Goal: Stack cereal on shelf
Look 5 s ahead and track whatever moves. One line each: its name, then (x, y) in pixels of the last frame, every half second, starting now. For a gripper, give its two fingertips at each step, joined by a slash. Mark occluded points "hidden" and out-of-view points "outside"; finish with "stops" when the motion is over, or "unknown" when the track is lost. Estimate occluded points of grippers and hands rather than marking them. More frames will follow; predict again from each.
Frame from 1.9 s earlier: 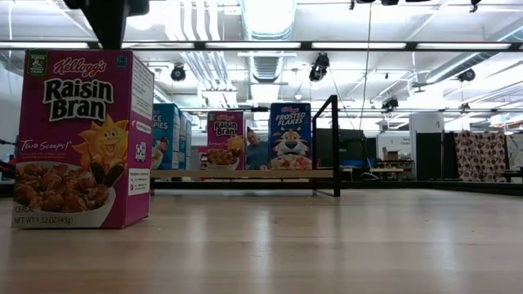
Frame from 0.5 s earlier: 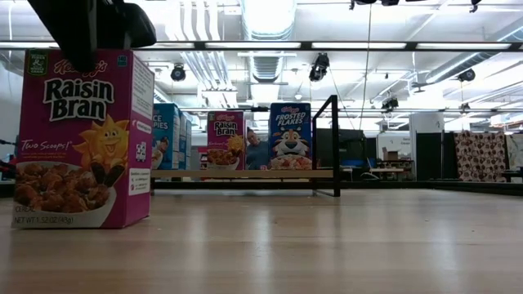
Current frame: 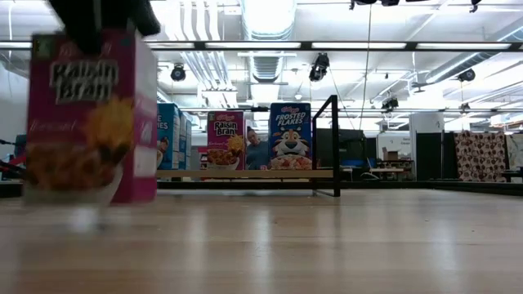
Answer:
purple Raisin Bran cereal box: (91, 118) (152, 109) (203, 103) (211, 114) (218, 125) (221, 131) (221, 134) stops
robot's left gripper: (121, 76)/(101, 59) (177, 48)/(162, 36) (214, 77)/(204, 73) (224, 97)/(220, 95) (223, 103)/(221, 100) (224, 111)/(222, 109) stops
robot's right gripper: outside outside outside/(338, 5) (354, 4)/(341, 12) stops

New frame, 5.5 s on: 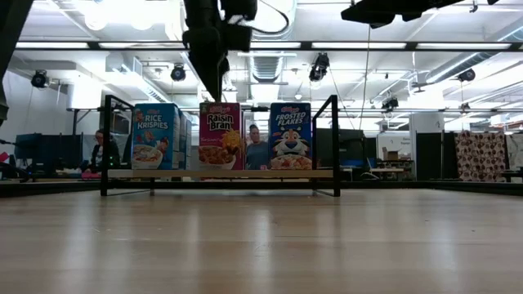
robot's left gripper: (218, 101)/(214, 98) (215, 50)/(211, 43) (192, 32)/(186, 23) (170, 31)/(164, 24) (153, 43)/(147, 37) (141, 45)/(136, 39) (135, 43)/(130, 37) (132, 49)/(127, 42) (130, 57)/(124, 51) (133, 66)/(127, 60) (140, 77)/(135, 70)
robot's right gripper: (356, 8)/(342, 16) (356, 12)/(342, 19) (348, 22)/(337, 27) (337, 52)/(332, 56) (339, 58)/(333, 62) (348, 60)/(343, 65) (369, 62)/(363, 69) (384, 56)/(376, 62) (398, 50)/(390, 56) (404, 61)/(396, 65) (408, 72)/(397, 77)

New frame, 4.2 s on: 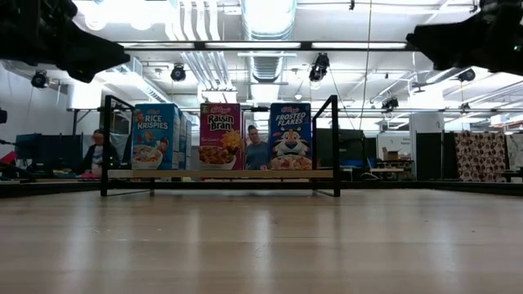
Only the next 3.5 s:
robot's left gripper: (130, 58)/(125, 51) (139, 77)/(134, 71) (141, 85)/(138, 80) (142, 90)/(140, 86) stops
robot's right gripper: (405, 46)/(397, 52) (406, 66)/(396, 70) (409, 88)/(397, 92) (408, 89)/(397, 99) stops

